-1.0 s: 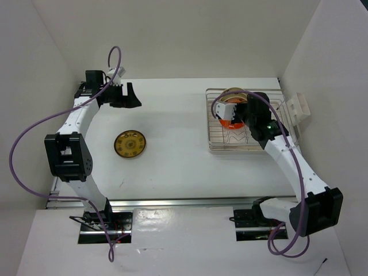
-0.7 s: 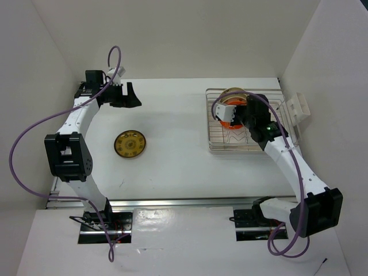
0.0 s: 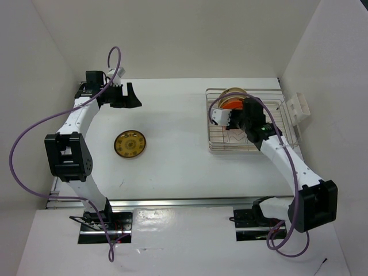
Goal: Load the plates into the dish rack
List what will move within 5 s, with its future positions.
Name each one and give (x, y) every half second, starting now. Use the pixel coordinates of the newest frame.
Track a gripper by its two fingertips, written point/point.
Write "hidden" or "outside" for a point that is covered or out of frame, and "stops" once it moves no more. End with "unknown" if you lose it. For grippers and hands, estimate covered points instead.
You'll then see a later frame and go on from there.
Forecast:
yellow patterned plate: (130, 144) (130, 144) (130, 144) (130, 144) (131, 143) (142, 135) (158, 112) (171, 107) (187, 112) hidden hidden
robot's left gripper: (128, 104)/(141, 104) (128, 104)/(141, 104) (123, 111)/(138, 108) (110, 144)/(123, 134) (117, 152)/(127, 143) (129, 142)/(129, 142) (145, 108)/(145, 108) (158, 102)/(158, 102) (152, 98)/(160, 103) (131, 84)/(144, 89) (133, 87)/(145, 91)
robot's right gripper: (235, 114)/(235, 112) (235, 114)/(235, 112) (237, 122)/(242, 106) (210, 102)/(220, 91) (197, 104)/(205, 97) (189, 94)/(197, 87) (173, 94)/(181, 88) (170, 98)/(173, 96) (183, 102)/(184, 101) (232, 98)/(233, 96) (237, 109)/(237, 108)

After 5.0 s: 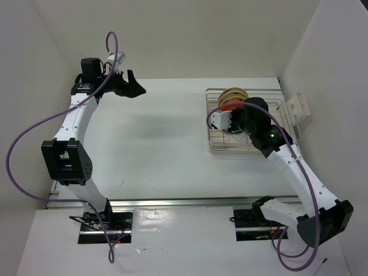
robot's left gripper: (133, 87)/(145, 91) (127, 88)/(139, 90) (127, 90)/(139, 92) (128, 91)/(139, 93) (128, 92)/(140, 94) (128, 93)/(140, 95) (127, 94)/(139, 96) (128, 96)/(139, 97) (128, 92)/(140, 93) (140, 93)/(154, 96) (129, 96)/(148, 96)
robot's right gripper: (237, 109)/(237, 108) (228, 112)/(228, 110) (226, 123)/(226, 121) (226, 120)/(226, 119) (228, 120)/(228, 118) (225, 122)/(225, 121) (225, 123)/(225, 121) (226, 133)/(226, 120) (205, 106)/(216, 95) (218, 120)/(234, 114) (210, 105)/(229, 101)

